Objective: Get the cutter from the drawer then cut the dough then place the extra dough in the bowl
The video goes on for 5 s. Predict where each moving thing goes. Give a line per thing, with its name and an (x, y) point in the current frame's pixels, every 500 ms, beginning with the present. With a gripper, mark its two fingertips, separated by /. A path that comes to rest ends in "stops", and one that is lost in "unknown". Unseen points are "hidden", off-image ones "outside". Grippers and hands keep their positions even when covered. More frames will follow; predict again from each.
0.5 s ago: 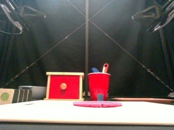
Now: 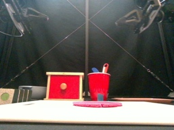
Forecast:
left gripper: (48, 18)/(30, 33) (50, 31)/(39, 41) (53, 44)/(48, 49) (56, 55)/(55, 57) (61, 63)/(60, 65) (64, 71)/(61, 76) (64, 75)/(57, 84) (66, 82)/(60, 90) (67, 83)/(60, 91) (68, 84)/(62, 91) (67, 84)/(62, 90)
right gripper: (116, 24)/(135, 33) (96, 42)/(108, 48) (75, 60)/(81, 63) (64, 71)/(66, 72) stops

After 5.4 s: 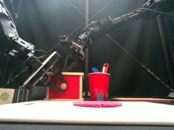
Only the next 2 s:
red drawer with wooden knob: (65, 87) (63, 87) (62, 86) (61, 86) (59, 85)
left gripper: (67, 84)/(62, 90) (66, 83)/(61, 90) (64, 82)/(59, 89) (63, 82)/(57, 89) (62, 82)/(55, 89)

